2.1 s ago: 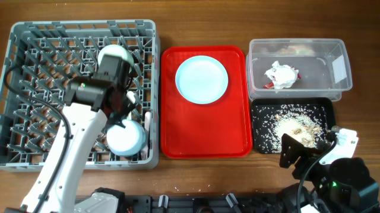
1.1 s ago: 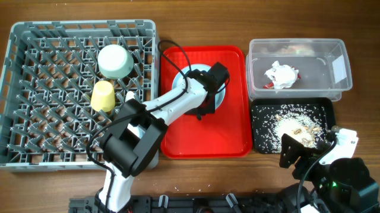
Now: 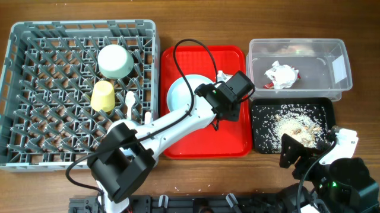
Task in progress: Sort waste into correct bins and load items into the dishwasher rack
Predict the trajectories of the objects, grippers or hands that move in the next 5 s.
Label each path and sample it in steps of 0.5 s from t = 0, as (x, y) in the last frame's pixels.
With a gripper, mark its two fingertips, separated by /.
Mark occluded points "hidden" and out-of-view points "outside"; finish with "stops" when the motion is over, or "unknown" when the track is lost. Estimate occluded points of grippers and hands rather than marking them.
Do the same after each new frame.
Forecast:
light blue plate: (192, 98) (192, 98) (197, 93) (164, 53) (137, 35) (144, 37) (149, 41) stops
robot's left gripper: (219, 108)/(232, 110) (215, 105)/(226, 107) (216, 103)/(216, 103) (174, 24)/(174, 24) (129, 21)/(129, 21) (140, 20)/(140, 20) (136, 30)/(140, 16) (126, 36)/(141, 15) (133, 55)/(158, 36) stops
robot's right gripper: (284, 136)/(317, 142) (284, 136)/(317, 142) (284, 136)/(317, 142) (284, 136)/(317, 142) (284, 136)/(317, 142) (284, 136)/(317, 142) (284, 136)/(317, 142) (284, 136)/(317, 142) (284, 136)/(317, 142) (292, 134)/(327, 143) (310, 104)/(350, 98)

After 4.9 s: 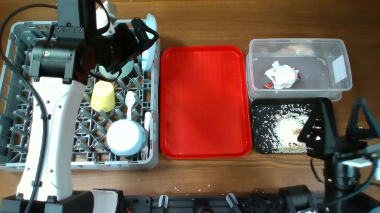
robot's left gripper: (132, 55)/(157, 36) (132, 55)/(157, 36) (132, 55)/(157, 36) (132, 55)/(157, 36) (132, 55)/(157, 36) (132, 55)/(157, 37) (75, 98)/(107, 89) (77, 125)/(103, 118) (92, 103)/(117, 106) (95, 116)/(122, 110) (92, 114)/(124, 111)
robot's right gripper: (318, 102)/(358, 98) (276, 105)/(306, 101) (263, 111)/(293, 107) (274, 109)/(307, 108) stops

